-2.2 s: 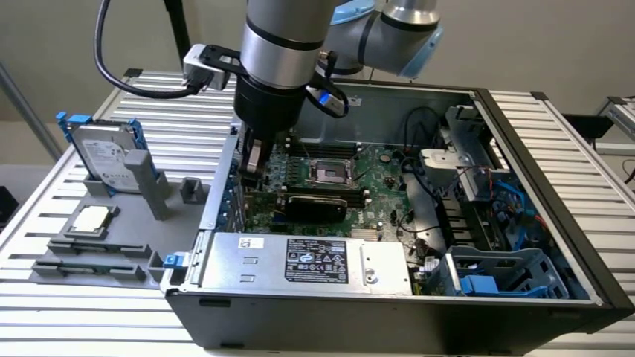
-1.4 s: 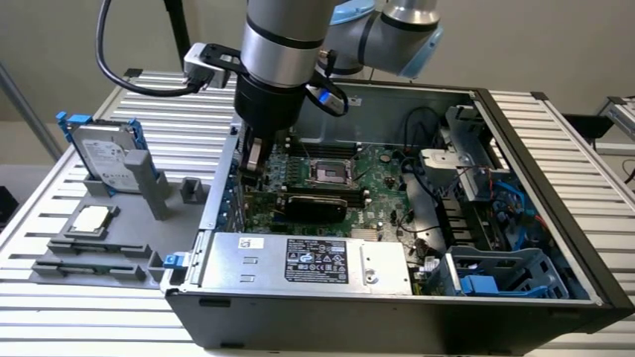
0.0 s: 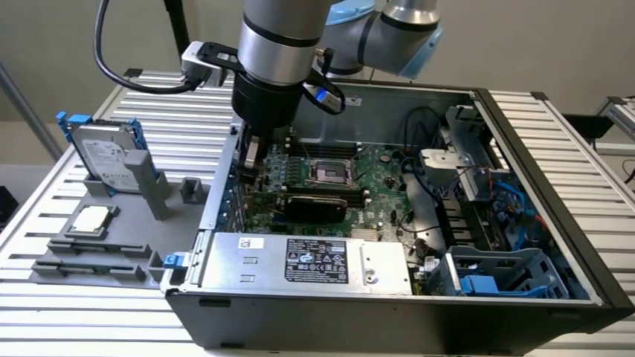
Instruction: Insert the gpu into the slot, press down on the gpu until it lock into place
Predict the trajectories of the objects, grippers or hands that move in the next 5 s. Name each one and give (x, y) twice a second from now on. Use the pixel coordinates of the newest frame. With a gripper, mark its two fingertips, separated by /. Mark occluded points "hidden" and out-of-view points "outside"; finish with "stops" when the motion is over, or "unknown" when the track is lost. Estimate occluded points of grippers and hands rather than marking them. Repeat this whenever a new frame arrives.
gripper: (248, 179)/(248, 179) (248, 178)/(247, 178) (247, 177)/(247, 177) (247, 177)/(247, 177) (245, 177)/(245, 177) (245, 177)/(245, 177) (245, 176)/(245, 177) (250, 173)/(250, 174) (257, 174)/(257, 174) (268, 176)/(268, 176) (279, 176)/(279, 176)

